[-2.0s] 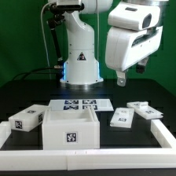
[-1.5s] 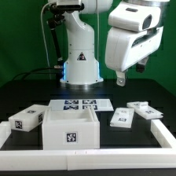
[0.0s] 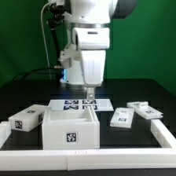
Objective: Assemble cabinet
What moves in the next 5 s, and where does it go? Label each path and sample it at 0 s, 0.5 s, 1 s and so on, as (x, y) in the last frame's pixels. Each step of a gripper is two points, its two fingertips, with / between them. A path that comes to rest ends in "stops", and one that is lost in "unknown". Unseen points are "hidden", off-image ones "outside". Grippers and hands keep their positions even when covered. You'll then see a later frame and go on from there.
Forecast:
white cabinet body: (71, 128) (71, 128) (71, 128) (71, 128) (71, 128) (71, 127) (72, 127) (83, 128) (105, 131) (121, 133) (127, 134)
gripper: (88, 99)/(84, 88) (84, 101)/(80, 90) (77, 111)/(74, 98) (79, 119)/(76, 105) (79, 120)/(76, 108) (78, 115)/(77, 113) (78, 114)/(77, 113) (87, 115)/(87, 114) (110, 119)/(110, 118) (121, 120)/(120, 119) (132, 121)/(131, 120)

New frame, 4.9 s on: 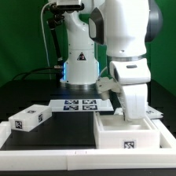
white cabinet body: (125, 134) (132, 134) (136, 134) stops
gripper: (128, 121)/(128, 120) (139, 121)/(138, 120) (139, 124)/(136, 119) (140, 119)/(133, 107) (136, 102)/(130, 93) (136, 103)/(130, 93) (146, 103)/(133, 96) (145, 103)/(134, 96) (150, 104)/(137, 97) (149, 109)/(137, 100) (145, 108)/(140, 104)

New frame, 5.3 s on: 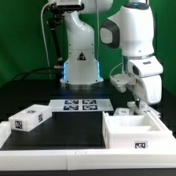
white cabinet door with handle: (144, 110) (141, 106) (138, 103) (135, 100) (133, 101) (134, 103) (135, 104) (136, 104) (137, 104) (137, 105) (137, 106)
gripper: (142, 107)/(140, 107) (139, 106)/(139, 106) (134, 97)/(134, 97) (133, 97)/(133, 96) (130, 98)/(129, 97) (131, 100)/(130, 100) (132, 101)/(131, 100) (134, 101)/(133, 101) stops

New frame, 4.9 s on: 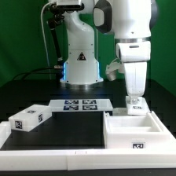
white cabinet door with handle: (137, 106) (138, 106) (138, 107) (138, 110) (140, 115) (141, 116) (143, 119) (144, 121) (145, 123) (146, 124) (146, 124)
gripper: (134, 102)/(134, 101) (136, 102)/(136, 101) (135, 104)/(135, 103) (134, 106)/(134, 105) (137, 111)/(137, 110) (138, 113)/(137, 112) (139, 115)/(139, 114) (142, 121)/(142, 120) (143, 121)/(142, 120) (143, 121)/(139, 114) (139, 111)/(134, 99)

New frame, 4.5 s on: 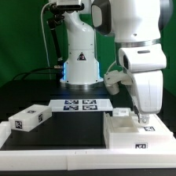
white cabinet door with handle: (123, 117) (123, 117) (123, 117) (123, 117) (123, 117) (123, 117) (123, 117) (123, 115) (122, 112) (119, 106) (116, 105)
gripper: (143, 121)/(139, 114) (139, 111)/(134, 99) (128, 102)/(125, 93) (125, 104)/(123, 95) (124, 110)/(122, 100) (124, 115)/(123, 104) (123, 115)/(123, 107) (124, 113)/(124, 112) (123, 111)/(123, 110) (120, 102)/(120, 101) (117, 101)/(117, 100)

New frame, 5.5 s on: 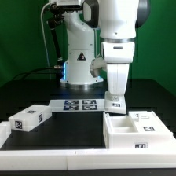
white cabinet door with handle: (115, 103) (115, 101) (120, 102) (118, 104) (117, 106) (117, 108) (118, 109) (118, 110) (118, 111) (118, 112) (119, 113)
gripper: (116, 99)/(116, 98) (116, 98)/(116, 97) (121, 98)/(121, 98) (118, 102)/(118, 101) (117, 103)/(117, 103) (118, 104)/(117, 104) (118, 105)/(118, 105) (118, 106)/(118, 105) (118, 107)/(118, 106) (118, 109)/(118, 108) (118, 109)/(118, 108)

